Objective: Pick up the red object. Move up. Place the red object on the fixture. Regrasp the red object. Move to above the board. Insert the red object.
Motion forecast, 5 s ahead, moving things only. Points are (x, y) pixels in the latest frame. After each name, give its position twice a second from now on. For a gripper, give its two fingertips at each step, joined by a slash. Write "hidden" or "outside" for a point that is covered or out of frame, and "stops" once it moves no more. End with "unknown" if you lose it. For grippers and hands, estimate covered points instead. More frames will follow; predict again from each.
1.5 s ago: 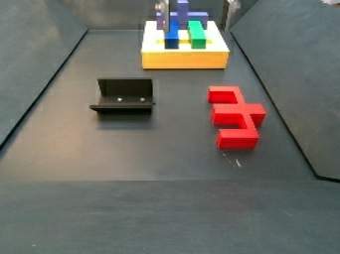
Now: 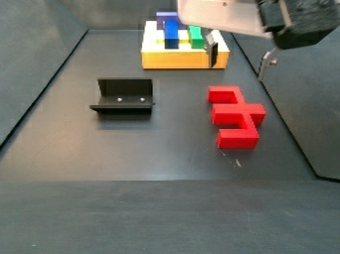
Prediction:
red three-pronged block: (236, 117) (236, 117) (236, 117) (236, 117) (236, 117) (236, 117) (236, 117) (236, 117) (235, 116) (233, 113) (236, 108)
gripper: (213, 65)/(257, 76) (216, 71)/(250, 90) (225, 84)/(246, 107) (239, 88)/(250, 113) (255, 92)/(265, 118) (254, 102)/(263, 128) (251, 104)/(260, 129) (250, 103)/(259, 129) (252, 109)/(256, 120) stops

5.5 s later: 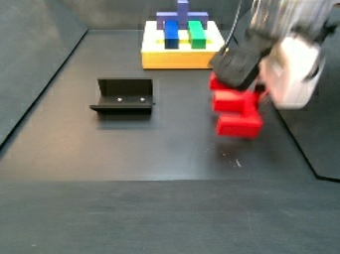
red three-pronged block: (238, 104) (238, 98) (227, 95) (215, 91) (209, 86) (210, 85) (211, 85) (212, 80) (198, 66) (178, 55) (161, 51)
gripper: (255, 100)/(259, 112) (260, 88)/(265, 99) (241, 86)/(249, 97) (223, 74)/(232, 85) (216, 69)/(229, 78) (209, 69)/(226, 75) (204, 71)/(223, 73) (198, 70)/(217, 69) (181, 53)/(199, 51) (164, 43)/(183, 42) (147, 35)/(166, 35)

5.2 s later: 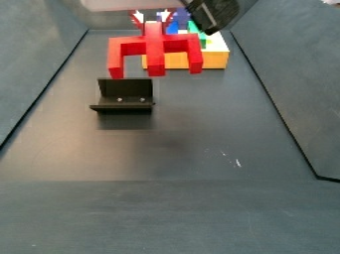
red three-pronged block: (155, 50) (143, 57) (131, 63) (119, 70) (119, 79) (123, 84) stops
gripper: (141, 33)/(161, 32) (129, 27)/(149, 26) (118, 33)/(137, 33) (108, 48)/(126, 49) (111, 59)/(128, 61) (102, 60)/(141, 63) (95, 49)/(136, 51) (91, 50)/(133, 54) (82, 44)/(123, 50) (82, 44)/(125, 48) (84, 45)/(128, 47)

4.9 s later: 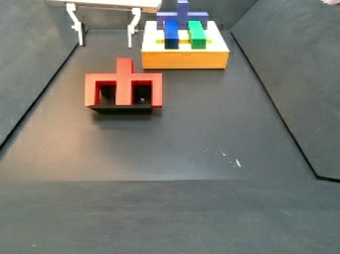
red three-pronged block: (124, 86) (124, 86) (124, 86) (124, 86) (124, 86) (124, 86) (124, 85) (124, 85) (124, 85) (122, 83) (121, 75)
gripper: (83, 45)/(127, 47) (89, 42)/(133, 44) (94, 52)/(136, 51) (104, 67)/(142, 64) (105, 71)/(143, 68) (107, 73)/(144, 70) (107, 74)/(144, 71) (113, 71)/(136, 70) (115, 71)/(132, 70) stops

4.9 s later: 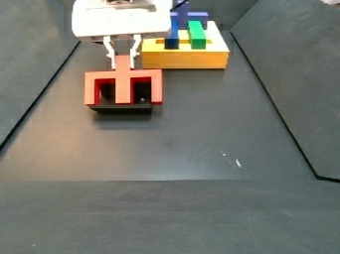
red three-pronged block: (123, 83) (114, 46) hidden hidden hidden hidden hidden (180, 1) (179, 4) (179, 7) (184, 12)
gripper: (115, 69)/(132, 68) (104, 30)/(124, 29) outside outside outside outside outside outside outside outside outside

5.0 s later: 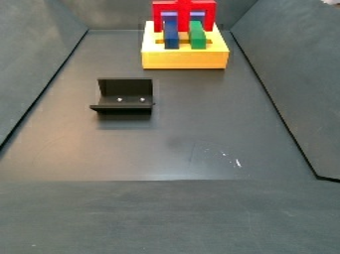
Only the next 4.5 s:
red three-pronged block: (184, 12) (184, 13) (183, 12) (185, 14) (188, 16) (186, 20) (186, 22) (186, 24) (185, 28) (184, 33)
gripper: outside (175, 0)/(190, 0) outside outside (179, 4)/(194, 4) (179, 8)/(193, 8) (179, 9)/(193, 9) (178, 14)/(192, 13) (176, 15)/(190, 15) (176, 22)/(189, 22)

